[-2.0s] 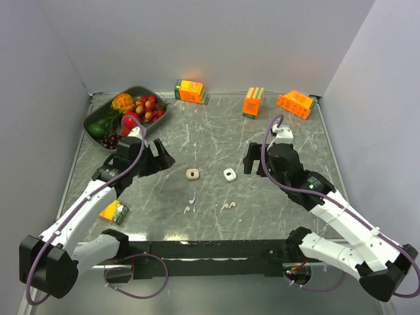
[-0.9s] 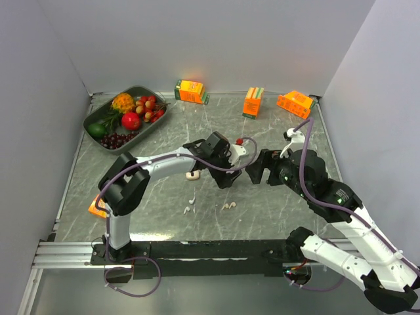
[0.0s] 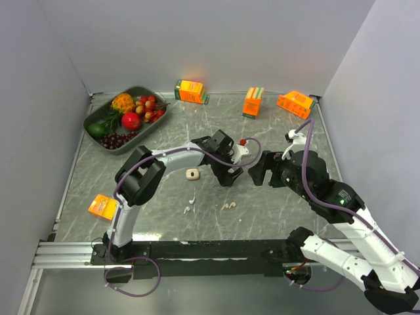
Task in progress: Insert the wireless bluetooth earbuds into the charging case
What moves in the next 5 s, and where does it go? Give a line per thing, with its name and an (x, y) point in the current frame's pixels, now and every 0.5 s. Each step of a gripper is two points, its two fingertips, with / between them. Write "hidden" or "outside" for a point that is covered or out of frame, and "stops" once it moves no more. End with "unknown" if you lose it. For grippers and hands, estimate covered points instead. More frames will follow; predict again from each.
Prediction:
white charging case: (230, 175) (230, 175) hidden hidden hidden hidden hidden hidden (204, 169) (203, 175) (204, 181)
robot's left gripper: (223, 170)/(231, 186) (223, 169)/(230, 185) (226, 167)/(233, 184) (226, 166)/(233, 183) (225, 166)/(233, 183) (226, 170)/(232, 183) (220, 175)/(226, 185) (204, 168)/(214, 177) (201, 168)/(211, 174) (198, 175)/(207, 185) (200, 174)/(209, 187)
robot's right gripper: (250, 169)/(272, 168) (251, 169)/(272, 168) (252, 169)/(274, 168) (253, 170)/(275, 169) (253, 171)/(275, 170) (253, 172)/(275, 171) (253, 169)/(275, 168) (249, 159)/(270, 157) (238, 159)/(258, 156) (230, 158)/(250, 154) (216, 172)/(235, 163)

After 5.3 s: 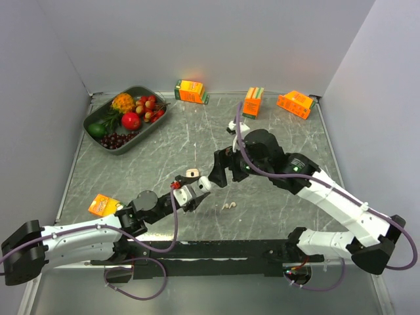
robot's right gripper: (209, 177)/(228, 167) (201, 184)/(219, 174) (199, 184)/(217, 174) (199, 185)/(217, 174) (201, 182)/(219, 172) (199, 185)/(215, 175) (199, 185)/(215, 177) (200, 184)/(216, 177) (201, 183)/(218, 175) (203, 180)/(220, 173) (205, 177)/(221, 171)

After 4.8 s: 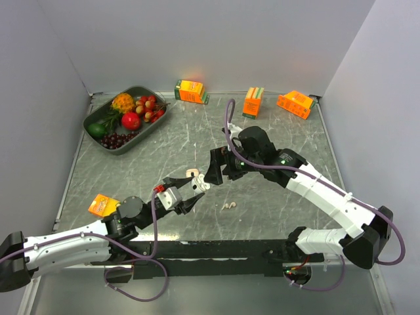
white charging case: (200, 184) (201, 184) (201, 184) (201, 184) (205, 181) (211, 173) (213, 183) (214, 193) (214, 198) stops
robot's left gripper: (196, 179)/(204, 193) (196, 178)/(205, 192) (196, 178)/(205, 192) (196, 178)/(205, 192) (194, 174)/(208, 196) (190, 174)/(205, 197) (202, 179)/(213, 204) (210, 188)/(216, 215) (214, 198)/(217, 215) stops
robot's right gripper: (205, 179)/(222, 172) (201, 176)/(214, 172) (201, 177)/(208, 174) (203, 179)/(206, 178) (207, 179)/(207, 179) (220, 159)/(220, 159) (223, 174)/(224, 173) (214, 192)/(215, 191) (213, 191)/(213, 189) stops

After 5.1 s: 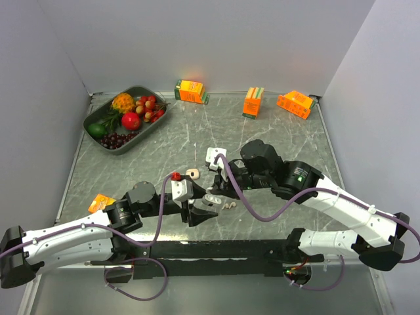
white charging case: (212, 198) (212, 199) (212, 198) (209, 196) (178, 185) (173, 182) (146, 172) (135, 170) stops
robot's left gripper: (215, 196)/(218, 214) (215, 200)/(217, 208) (215, 200)/(217, 208) (212, 198)/(214, 206) (184, 188)/(188, 193) (179, 186)/(183, 189) (150, 173)/(155, 174) (140, 171)/(145, 171) stops
robot's right gripper: (211, 190)/(211, 189) (211, 192)/(211, 190) (211, 193)/(211, 190) (208, 195)/(214, 172) (215, 182)/(224, 173) (204, 200)/(213, 192) (191, 200)/(198, 198) (185, 208)/(194, 208) (185, 209)/(195, 210) (184, 208)/(193, 209) (184, 208)/(192, 209)

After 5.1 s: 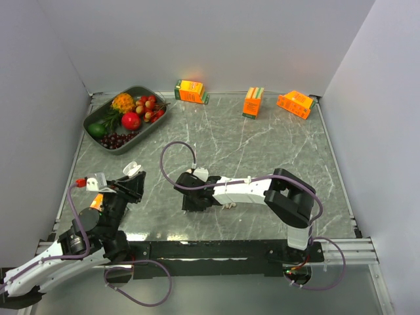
white charging case: (133, 169) (133, 169) (133, 169) (134, 169) (139, 169) (144, 169) (146, 169) stops
white earbud: hidden (187, 210) (187, 210) hidden hidden hidden hidden (229, 192) (229, 193) (228, 193) hidden
robot's left gripper: (139, 171)/(144, 171) (139, 171)/(144, 171) (139, 171)/(144, 171) (140, 171)/(146, 171) (146, 170)/(152, 170) (150, 170)/(156, 171) stops
robot's right gripper: (185, 208)/(191, 209) (186, 208)/(190, 208) (188, 207)/(191, 207) (192, 198)/(195, 198) (208, 187)/(208, 187) (222, 183)/(222, 183) (218, 184)/(229, 181) (219, 189)/(230, 185) (220, 190)/(228, 187) (222, 190)/(228, 187) (223, 189)/(227, 188)

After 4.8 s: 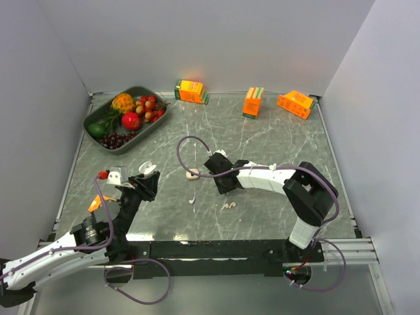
white charging case: (148, 169) (148, 169) (148, 169) (148, 169) (153, 167) (174, 168) (191, 169) (199, 167) (203, 166) stops
white earbud: hidden hidden hidden hidden hidden (219, 137) (216, 145) (215, 158) (214, 160) (212, 156) (210, 157)
robot's left gripper: (153, 171)/(159, 171) (153, 171)/(159, 171) (153, 171)/(159, 171) (153, 171)/(159, 171) (156, 169)/(162, 170) (179, 169)/(184, 172) (201, 169)/(206, 175) (206, 169)/(210, 175) (207, 166)/(212, 172) (208, 166)/(212, 172) (210, 164)/(214, 169)
robot's right gripper: (224, 189)/(227, 188) (222, 190)/(229, 187) (222, 190)/(229, 187) (223, 189)/(226, 188) (222, 164)/(225, 163) (221, 137)/(224, 136) (214, 149)/(217, 147) (213, 165)/(215, 162) (211, 160)/(214, 158) (210, 157)/(212, 154) (209, 158)/(212, 155)

